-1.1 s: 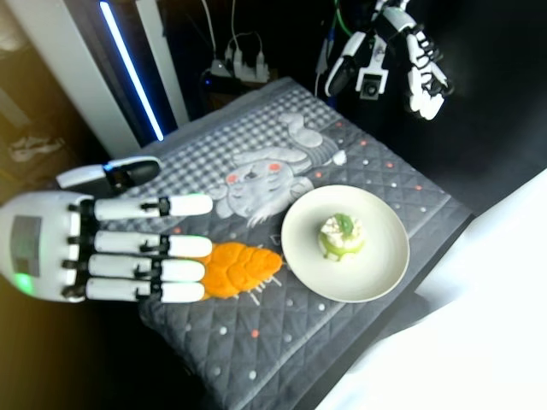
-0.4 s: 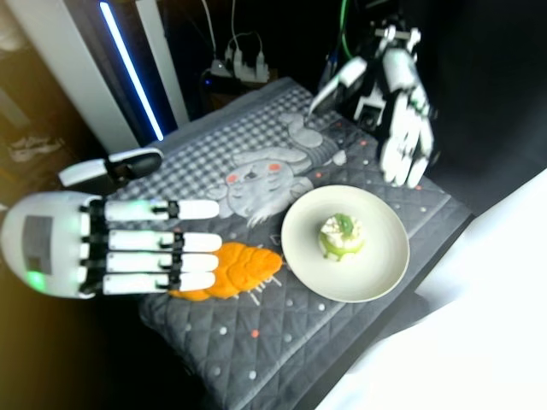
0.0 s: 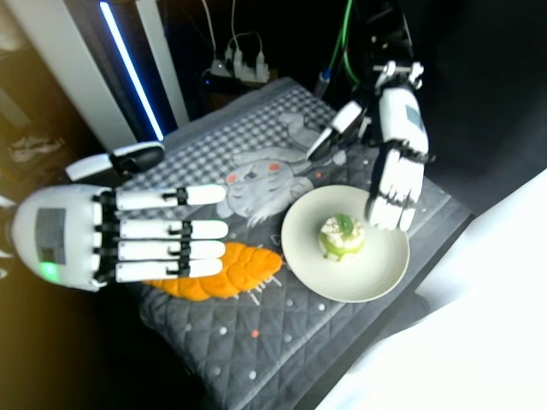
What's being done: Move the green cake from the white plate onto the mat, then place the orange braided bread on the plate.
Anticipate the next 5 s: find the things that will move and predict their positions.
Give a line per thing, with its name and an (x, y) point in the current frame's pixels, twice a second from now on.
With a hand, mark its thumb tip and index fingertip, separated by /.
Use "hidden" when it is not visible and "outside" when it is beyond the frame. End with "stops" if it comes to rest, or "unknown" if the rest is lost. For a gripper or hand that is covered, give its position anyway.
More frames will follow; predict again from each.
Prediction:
green cake with white cream: (341, 237) (341, 237) (338, 235) (333, 227) (316, 158) (284, 122) (254, 140) (231, 175) (184, 176) (179, 172) (179, 172)
left robot hand: (163, 150)/(225, 193) (158, 138)/(224, 177) (157, 129)/(223, 165) (158, 127)/(223, 159) (160, 129)/(222, 157) (159, 130)/(220, 159) (160, 143)/(221, 174) (163, 164)/(226, 196) (172, 212)/(234, 267) (179, 233)/(239, 300) (191, 261)/(235, 300)
right robot hand: (309, 158)/(372, 223) (303, 189)/(362, 259) (319, 210)/(351, 260) (317, 212)/(338, 248) (308, 137)/(316, 182) (284, 98)/(284, 138) (268, 94)/(281, 134) (264, 87)/(302, 143) (262, 89)/(295, 134) (274, 83)/(292, 132) (270, 85)/(286, 127)

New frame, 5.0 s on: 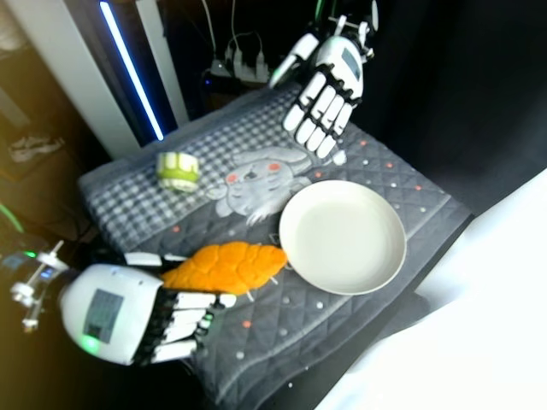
orange braided bread: (220, 270) (219, 266) (231, 252) (243, 237) (273, 223) (303, 209) (322, 247) (338, 276) (342, 275) (347, 273) (350, 272)
white plate: (343, 237) (344, 236) (353, 236) (362, 237) stops
left robot hand: (191, 261)/(235, 300) (191, 261)/(236, 295) (200, 248)/(252, 278) (209, 235)/(268, 261) (241, 224)/(302, 243) (273, 214)/(335, 226) (292, 248)/(354, 270) (301, 266)/(367, 293) (276, 223)/(358, 235) (252, 180)/(349, 177) (237, 155)/(344, 142)
right robot hand: (270, 85)/(286, 127) (274, 83)/(290, 132) (277, 82)/(294, 130) (279, 80)/(299, 128) (267, 82)/(287, 129) (256, 84)/(274, 130) (232, 80)/(239, 126) (215, 77)/(214, 122) (229, 78)/(235, 121) (242, 79)/(255, 120) (250, 79)/(268, 120)

